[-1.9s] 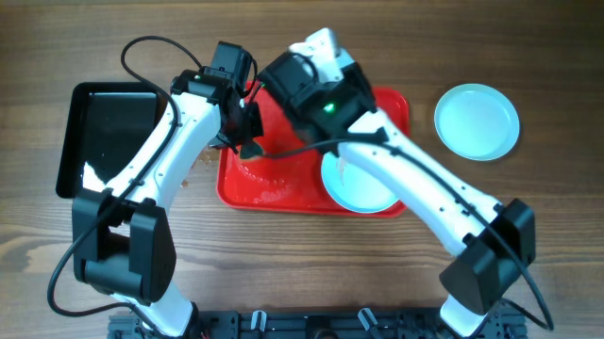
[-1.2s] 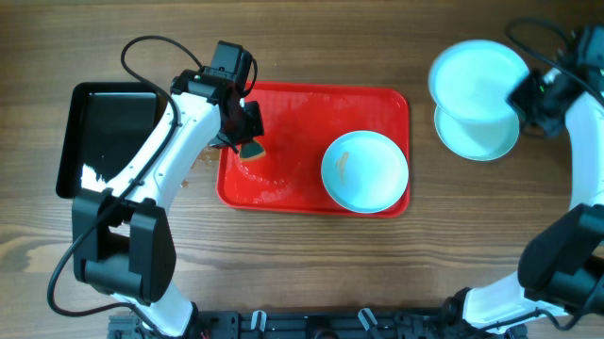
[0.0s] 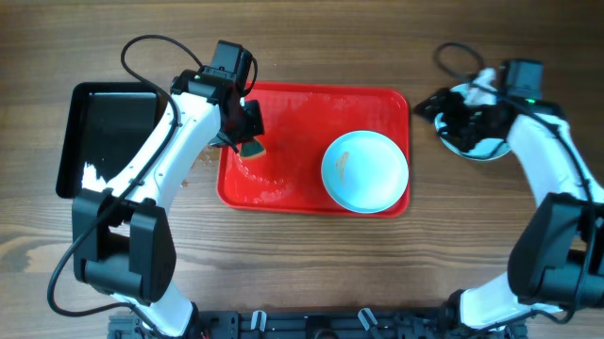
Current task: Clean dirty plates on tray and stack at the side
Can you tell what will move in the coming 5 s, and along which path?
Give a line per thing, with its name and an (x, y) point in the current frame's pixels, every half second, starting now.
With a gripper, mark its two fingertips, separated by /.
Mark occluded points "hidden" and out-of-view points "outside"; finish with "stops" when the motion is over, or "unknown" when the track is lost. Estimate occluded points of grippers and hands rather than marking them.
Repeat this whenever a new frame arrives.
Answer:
light blue plate: (364, 171) (364, 171) (364, 171) (364, 171) (364, 171) (357, 167) (332, 154) (312, 145) stops
robot's right gripper: (416, 111)/(438, 130) (393, 168)/(415, 178) (393, 187)/(409, 196) (390, 191)/(406, 201) (388, 186)/(401, 195) (387, 186)/(397, 192) (346, 173)/(358, 177) (343, 143)/(359, 145) (347, 154)/(365, 158) (349, 137)/(363, 138) (348, 147)/(359, 148)

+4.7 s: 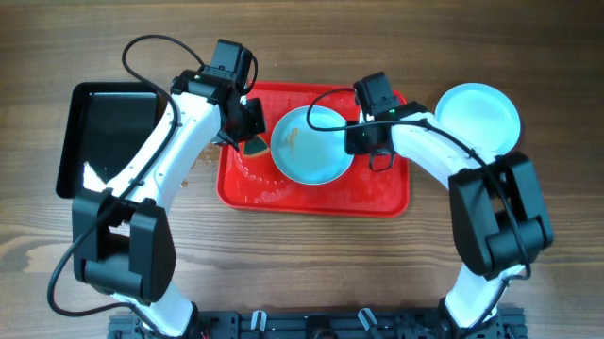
light blue plate: (312, 145) (310, 143) (308, 141) (303, 136) stops
green and orange sponge: (254, 145) (255, 143) (262, 142) (293, 141) (298, 144) (297, 145) (297, 145) (297, 146) (297, 147) (297, 149) (283, 147)
robot's left gripper: (250, 133)/(251, 133) (251, 132)/(251, 132) (261, 130)/(261, 130) (292, 130)/(292, 130) (294, 132)/(305, 130) (287, 137)/(297, 135) (290, 132)/(300, 131) (290, 136)/(299, 135) (295, 136)/(296, 136) (303, 137)/(303, 137) (270, 142)/(270, 142)
robot's right gripper: (351, 143)/(364, 143) (350, 152)/(353, 152) (346, 141)/(346, 141) (342, 139)/(342, 139) stops

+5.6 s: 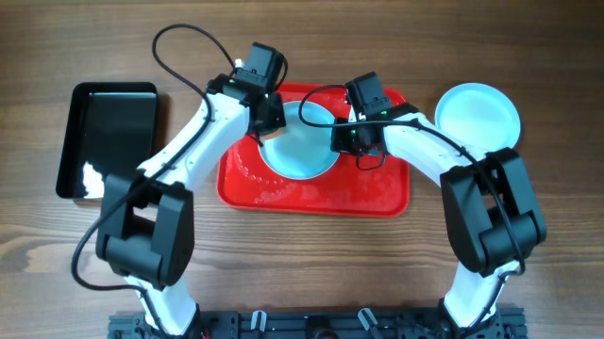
green and orange sponge: (270, 130) (292, 139) (277, 139) (251, 119) (265, 114) (289, 138) (280, 142) (264, 123) (279, 140) (281, 155) hidden
robot's left gripper: (265, 119)/(265, 119) (290, 131)/(290, 131) (266, 138)/(266, 138) (241, 110)/(241, 110) (257, 111)/(257, 111) (292, 133)/(292, 133) (276, 134)/(276, 134) (255, 119)/(255, 119) (279, 117)/(279, 117) (279, 156)/(279, 156) (245, 126)/(245, 126)

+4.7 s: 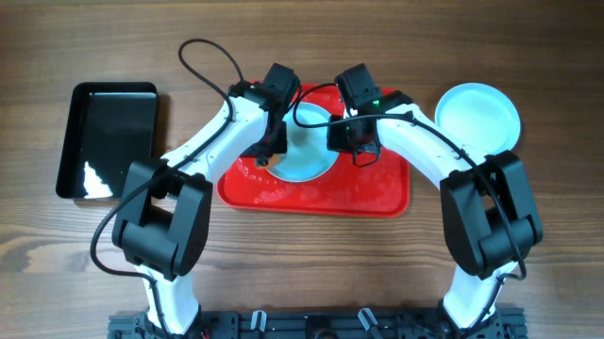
light blue plate: (298, 142) (302, 140) (345, 104) (376, 81) (377, 75) (401, 72) (439, 74) (475, 95) (481, 110) (478, 121) (478, 121)
green and orange sponge: (269, 155) hidden (249, 136) (250, 138) (246, 137) (243, 136) (245, 138) (247, 138) (247, 138) (247, 138) (215, 132)
robot's left gripper: (259, 151)/(259, 151) (238, 114)/(238, 114) (242, 125)/(242, 125) (243, 125)/(243, 125) (237, 125)/(238, 125) (236, 125)/(236, 125) (236, 125)/(236, 125) (239, 126)/(240, 126) (239, 126)/(240, 126) (240, 125)/(240, 125) (217, 112)/(217, 112)
robot's right gripper: (339, 143)/(339, 143) (344, 144)/(344, 144) (388, 89)/(388, 89) (410, 64)/(411, 64) (406, 59)/(406, 59) (400, 74)/(400, 74) (502, 80)/(502, 80) (508, 128)/(508, 128) (512, 135)/(513, 136) (483, 111)/(507, 142) (404, 85)/(435, 102)

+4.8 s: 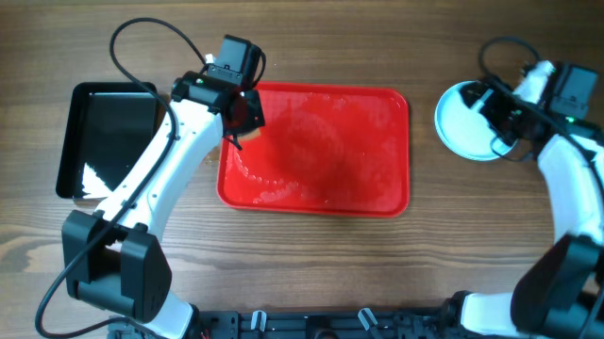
green and orange sponge: (247, 132) (167, 131) (116, 142) (127, 152) (121, 150) stops
robot's left gripper: (239, 119)/(239, 118) (158, 114)/(158, 114) (101, 135)/(101, 135) (113, 153)/(120, 146) (111, 133)/(125, 117) (115, 130)/(147, 100) stops
robot's right gripper: (458, 88)/(486, 114) (335, 112)/(370, 116) (291, 135)/(329, 129) (291, 137)/(329, 131) (297, 136)/(336, 128) (353, 165)/(401, 154) (355, 168)/(404, 160) (361, 168)/(409, 151) (417, 145)/(469, 135) (425, 170)/(478, 161) (437, 171)/(491, 167)

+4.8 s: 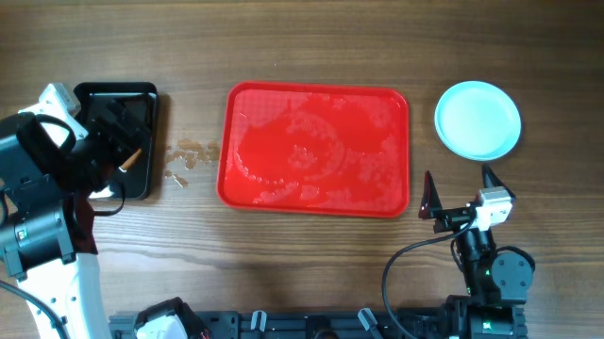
robot's left gripper: (118, 130)/(149, 101) (118, 130)/(149, 101) (118, 130)/(149, 101) (118, 130)/(149, 101) (119, 132)/(150, 102) (151, 159)/(189, 140) (166, 176)/(206, 172) (161, 181)/(206, 178) (155, 179)/(205, 180) stops
robot's right gripper: (429, 172)/(482, 165) (448, 171)/(502, 173) (453, 170)/(506, 174) stops

